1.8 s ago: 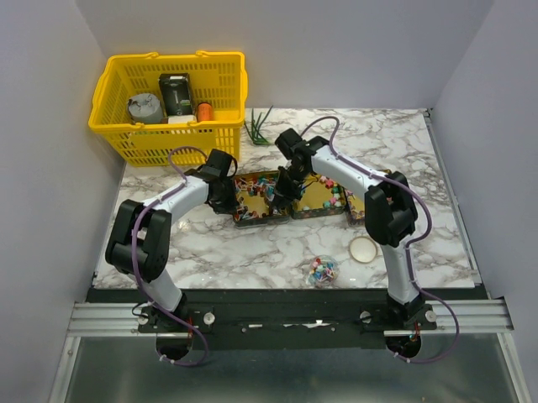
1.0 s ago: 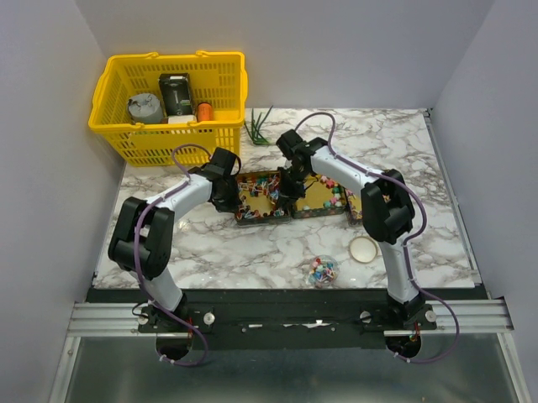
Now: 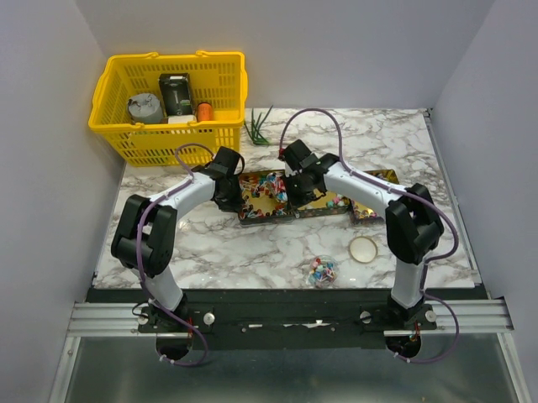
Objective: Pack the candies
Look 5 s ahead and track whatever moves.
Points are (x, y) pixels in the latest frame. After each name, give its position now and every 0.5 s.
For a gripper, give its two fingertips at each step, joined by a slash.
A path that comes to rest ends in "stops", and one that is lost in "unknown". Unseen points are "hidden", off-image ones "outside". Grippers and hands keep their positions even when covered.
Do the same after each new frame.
metal scoop: (282, 190) (282, 181) (313, 202) (329, 240) (334, 272) (335, 283) (335, 290) (333, 289) (328, 279) (322, 263) (320, 257)
clear candy jar: (322, 271) (322, 271) (322, 271) (322, 271) (322, 271) (323, 273) (325, 278) (327, 281) (323, 274) (318, 257) (316, 250)
robot's left gripper: (240, 211)/(241, 210) (229, 209)/(249, 204) (222, 202)/(247, 196) stops
robot's right gripper: (292, 208)/(292, 208) (296, 203)/(296, 203) (325, 224)/(325, 224) (352, 269)/(352, 269) (347, 292)/(347, 292) (350, 306)/(350, 306) (350, 314)/(350, 314) (345, 307)/(345, 307) (341, 295)/(341, 295) (328, 269)/(328, 269) (327, 272)/(327, 272)

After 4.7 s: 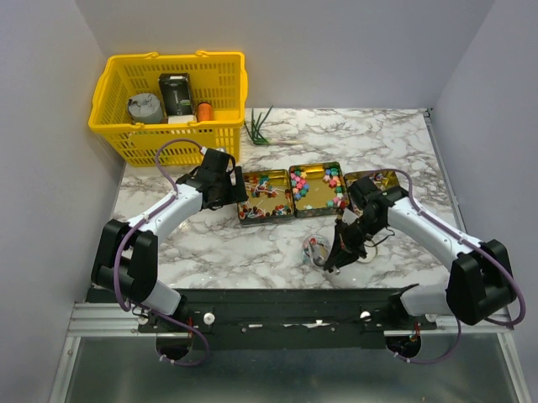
metal scoop: (320, 257) (320, 258) (327, 231) (366, 192) (435, 205) (427, 220) stops
robot's right gripper: (327, 269)/(327, 269) (326, 271)/(326, 271) (324, 264)/(324, 264) (364, 207)/(364, 207) (442, 217)/(442, 217) (418, 234)/(418, 234) (413, 232)/(420, 237) (401, 213)/(418, 224) (353, 234)/(365, 237) (348, 242)/(355, 244) (350, 240)/(350, 240)

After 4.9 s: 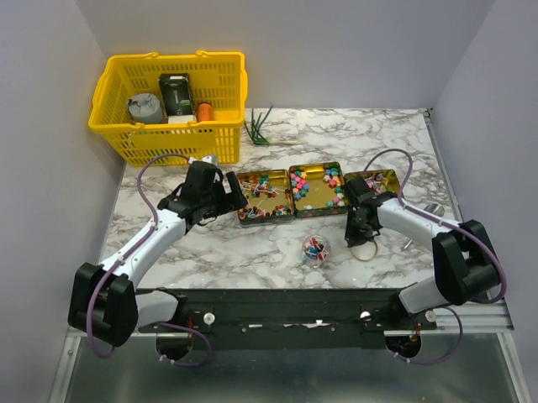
round gold lid: (363, 248) (346, 221) (328, 237) (329, 253) (332, 254) (326, 255) (325, 254) (324, 254) (316, 243) (315, 242) (311, 242)
robot's left gripper: (223, 209)/(247, 202) (238, 210)/(259, 202) (281, 200)/(292, 205) (315, 225)/(310, 246) (333, 233)/(324, 253) (333, 237)/(325, 259) (323, 261)/(322, 262) (326, 249)/(326, 249) (315, 238)/(316, 238) (309, 240)/(311, 240) (303, 238)/(314, 237)
robot's right gripper: (351, 244)/(351, 244) (338, 216)/(338, 216) (330, 241)/(330, 241) (336, 259)/(336, 259) (334, 258)/(334, 258) (334, 260)/(334, 260) (332, 262)/(332, 262) (323, 248)/(324, 244) (338, 232)/(350, 236) (339, 242)/(353, 247) (335, 248)/(348, 252)

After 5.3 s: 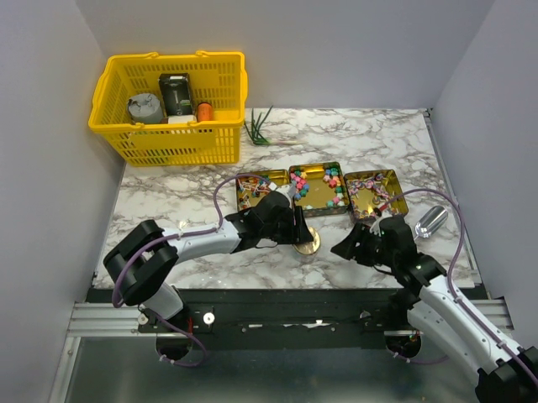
robot's left gripper: (300, 238)/(313, 238) (298, 236)/(313, 236) (291, 236)/(307, 236) (289, 240)/(306, 241) (295, 240)/(313, 243) (295, 240)/(315, 245) (294, 242)/(315, 248) (293, 238)/(316, 245) (291, 238)/(314, 245) (286, 237)/(309, 245) (290, 232)/(306, 237)
robot's right gripper: (333, 249)/(346, 253) (331, 247)/(344, 251) (329, 247)/(341, 251) (326, 245)/(338, 249) (322, 245)/(334, 248) (322, 244)/(333, 247) stops

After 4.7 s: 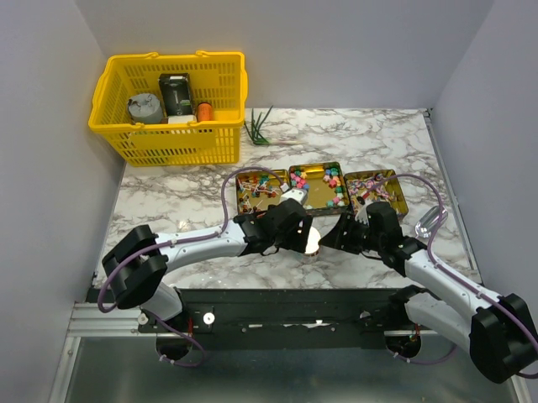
clear candy jar: (308, 248) (308, 248) (309, 248) (310, 248) (310, 248) (310, 248) (310, 248) (316, 246) stops
round gold lid: (308, 240) (307, 240) (309, 243) (310, 243) (310, 243) (310, 244) (309, 243) (316, 241) stops
robot's left gripper: (284, 235)/(306, 242) (290, 235)/(306, 240) (295, 238)/(304, 241) (296, 240)/(305, 243) (296, 239)/(304, 242) (295, 240)/(300, 241) (298, 238)/(302, 239) (307, 232)/(311, 233) (294, 235)/(313, 242) (284, 238)/(306, 250) (301, 245)/(321, 263)
robot's right gripper: (320, 241)/(331, 244) (320, 241)/(331, 244) (321, 239)/(332, 242) (323, 240)/(332, 242) (324, 242)/(330, 243) (324, 241)/(330, 242) (324, 240)/(327, 241) (328, 240)/(331, 241) (332, 239)/(339, 239) (330, 234)/(340, 234) (330, 238)/(336, 238)

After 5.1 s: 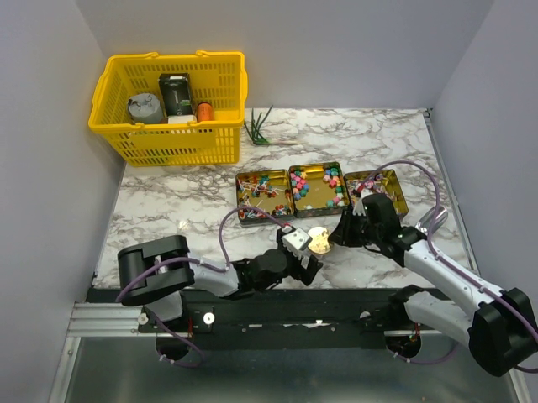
robot's left gripper: (302, 245)/(322, 262) (305, 241)/(324, 256) (307, 239)/(328, 256) (310, 236)/(330, 251) (310, 236)/(329, 251) (306, 242)/(325, 260) (306, 242)/(325, 260) (306, 241)/(324, 256) (305, 238)/(322, 252) (303, 241)/(320, 256) (303, 241)/(320, 256)
robot's right gripper: (330, 238)/(336, 238) (332, 238)/(334, 238) (333, 239)/(334, 240) (332, 241)/(332, 241) (333, 249)/(333, 249) (331, 237)/(338, 239) (331, 236)/(333, 236) (332, 239)/(332, 239) (334, 256)/(338, 257) (328, 234)/(336, 237) (325, 230)/(327, 231)

